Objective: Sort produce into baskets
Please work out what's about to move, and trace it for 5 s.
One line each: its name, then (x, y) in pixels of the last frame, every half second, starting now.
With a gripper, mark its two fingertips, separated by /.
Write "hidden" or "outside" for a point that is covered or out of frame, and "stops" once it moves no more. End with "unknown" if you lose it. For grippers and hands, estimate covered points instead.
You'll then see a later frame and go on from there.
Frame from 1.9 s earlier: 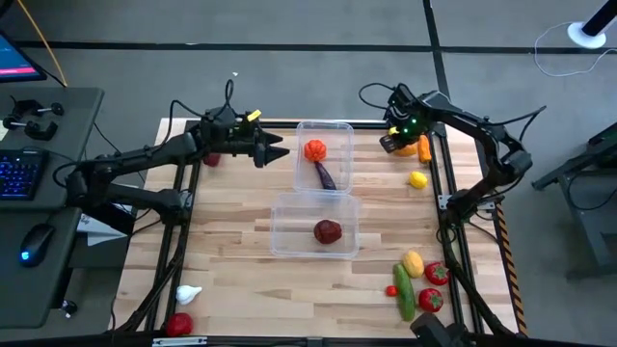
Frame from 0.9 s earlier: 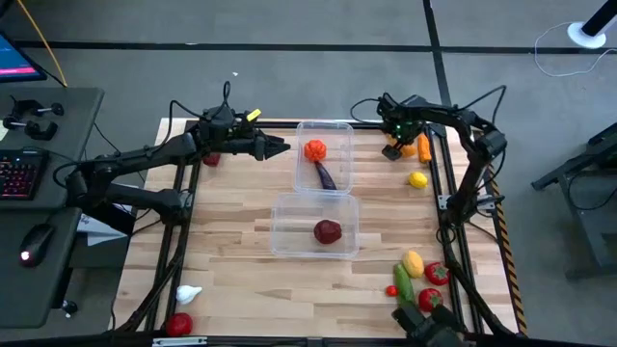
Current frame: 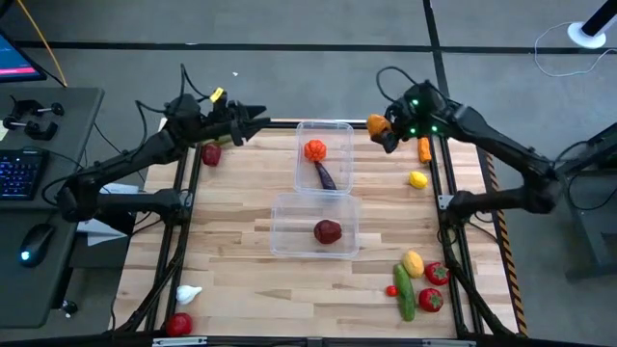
orange bell pepper: (379, 125) (357, 135) (334, 145) (327, 140) (318, 154) (312, 165) stops
dark red apple: (211, 154) (211, 154) (211, 154) (211, 154) (211, 154) (211, 154) (211, 154) (211, 154) (215, 154) hidden (298, 213)
robot's left gripper: (266, 108)/(271, 119) (268, 109)/(273, 120) (268, 108)/(273, 118) (268, 108)/(273, 117) (266, 98)/(270, 109) (237, 107)/(258, 116) (209, 145)/(233, 151) (202, 148)/(225, 148) (205, 154)/(226, 152) (226, 146)/(241, 147) (278, 175)/(285, 186)
robot's right gripper: (372, 138)/(380, 132) (346, 144)/(353, 136) (329, 159)/(336, 151) (321, 151)/(329, 143) (317, 160)/(327, 149) (323, 135)/(333, 126) (332, 123)/(342, 114) (332, 123)/(342, 113) (333, 126)/(344, 117) (337, 128)/(348, 119) (356, 149)/(366, 136)

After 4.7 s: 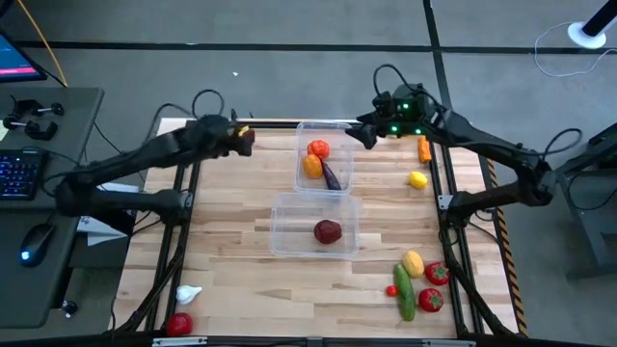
dark red apple: hidden (298, 213) (296, 232) (296, 239) stops
green cucumber: (405, 292) (405, 292) (405, 292) (405, 292) (405, 292) (405, 292) (409, 294) hidden hidden (334, 154) (329, 158)
robot's left gripper: (238, 139)/(252, 140) (293, 203)/(298, 219) (303, 214)/(306, 239) (282, 182)/(284, 207) (272, 168)/(279, 192) (275, 170)/(281, 194) (275, 170)/(281, 194) (275, 170)/(281, 194) (269, 182)/(268, 206) (266, 191)/(262, 218) (264, 199)/(258, 226)
robot's right gripper: (346, 131)/(356, 120) (356, 160)/(364, 147) (362, 188)/(370, 177) (398, 251)/(410, 237) (398, 298)/(416, 286) (396, 301)/(416, 289) (401, 296)/(415, 288) (408, 278)/(415, 269) (343, 185)/(351, 177) (329, 147)/(338, 142) (321, 159)/(335, 152)

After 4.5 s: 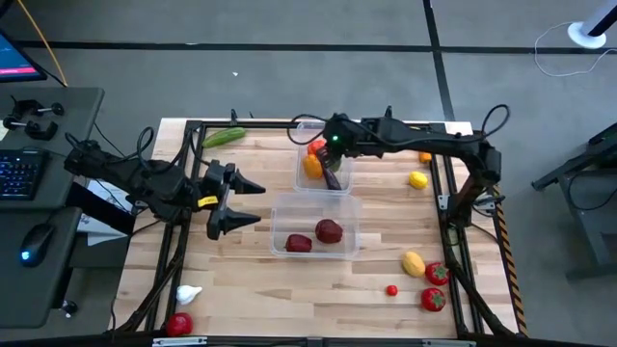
green cucumber: (334, 154) (329, 159) (324, 163) stops
yellow corn cob: (404, 132) hidden hidden hidden hidden (405, 132) (408, 133) (355, 136) (322, 157) (315, 187) (315, 187)
robot's left gripper: (266, 192)/(261, 218) (264, 199)/(258, 226) (262, 206)/(256, 233) (262, 176)/(269, 201) (274, 121)/(286, 138) (276, 112)/(284, 128) (272, 108)/(281, 123) (269, 81)/(279, 99) (266, 71)/(276, 85) (280, 108)/(285, 119) (239, 161)/(253, 178)
robot's right gripper: (328, 148)/(337, 143) (320, 159)/(335, 152) (351, 143)/(370, 132) (389, 127)/(407, 134) (393, 126)/(406, 138) (395, 129)/(405, 142) (395, 138)/(402, 144) (349, 121)/(354, 121) (326, 158)/(336, 152) (325, 138)/(334, 127) (337, 128)/(348, 120)

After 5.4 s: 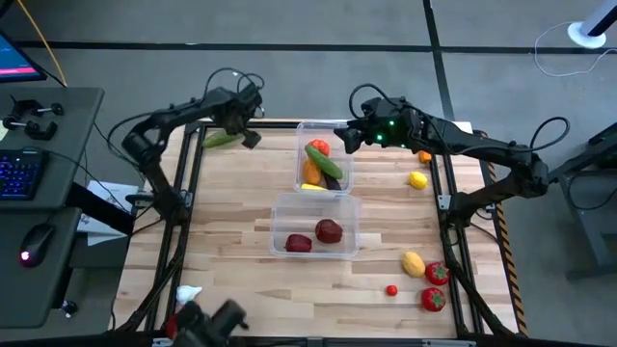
green cucumber: (224, 137) (224, 141) (231, 136) (262, 120) (305, 135) (322, 158) (324, 176) stops
robot's left gripper: (228, 130)/(246, 142) (218, 134)/(232, 148) (224, 140)/(227, 143) (256, 109)/(261, 110) (305, 140)/(310, 142) (311, 139)/(318, 144) (249, 199)/(255, 211) (192, 258)/(199, 277) (185, 285)/(190, 304) (184, 285)/(188, 305) (182, 287)/(184, 307)
robot's right gripper: (335, 130)/(347, 124) (339, 145)/(351, 136) (341, 148)/(353, 138) (343, 142)/(356, 132) (351, 131)/(365, 122) (352, 132)/(365, 123) stops

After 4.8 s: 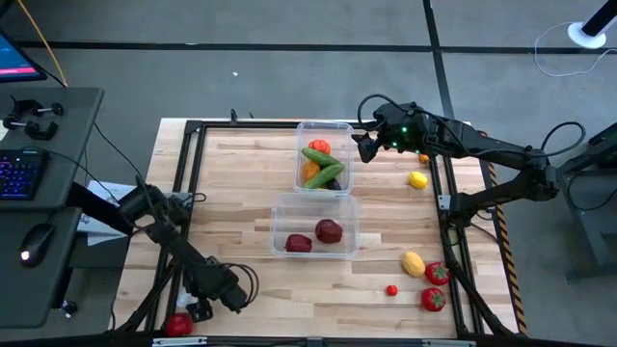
white garlic bulb: (187, 297) (186, 295) (228, 234) (275, 172) (315, 144) (329, 158) (334, 154) stops
yellow lemon: (417, 179) (417, 179) (417, 179) (417, 179) (417, 179) (417, 179) (417, 179) (418, 179) (418, 180) (418, 179) (386, 167)
robot's left gripper: (183, 286)/(185, 306) (186, 284)/(186, 302) (209, 253)/(210, 266) (278, 152)/(285, 163) (322, 133)/(330, 143) (316, 127)/(327, 142) (286, 129)/(298, 141) (283, 133)/(294, 145) (283, 133)/(294, 146) (282, 131)/(292, 144) (251, 111)/(259, 126)
robot's right gripper: (352, 136)/(365, 126) (352, 136)/(365, 126) (353, 135)/(366, 125) (353, 135)/(366, 125) (354, 134)/(368, 123) (365, 125)/(380, 116) (399, 167)/(415, 163) (411, 173)/(425, 166) (411, 182)/(424, 173) (412, 187)/(424, 179) (382, 166)/(391, 163)

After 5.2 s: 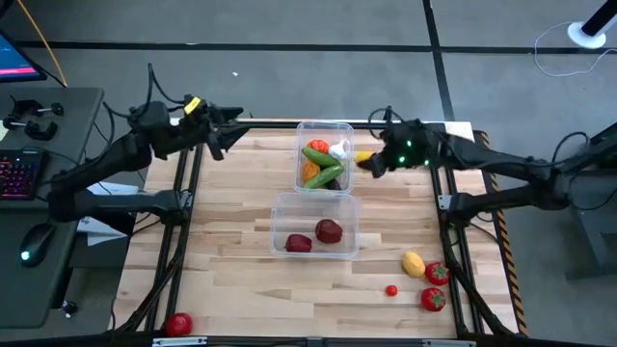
yellow lemon: (364, 159) (330, 209) (324, 228) (318, 247) stops
pale yellow potato: (413, 263) (413, 263) (413, 263) (413, 263) (413, 263) (413, 265) hidden (337, 223) (332, 216) (333, 229) (336, 246)
robot's left gripper: (244, 110)/(250, 125) (244, 121)/(251, 137) (248, 123)/(255, 135) (273, 140)/(280, 151) (286, 147)/(293, 159) (285, 147)/(292, 159) (283, 141)/(289, 155) (266, 132)/(266, 147) (268, 152)/(264, 168) (269, 157)/(265, 171) (226, 260)/(230, 281)
robot's right gripper: (358, 165)/(365, 161) (325, 214)/(329, 209) (324, 229)/(327, 215) (385, 242)/(391, 223) (406, 263)/(421, 251) (404, 273)/(418, 259) (406, 248)/(415, 239) (340, 224)/(347, 211) (324, 225)/(330, 212) (321, 221)/(330, 202) (342, 186)/(354, 166)

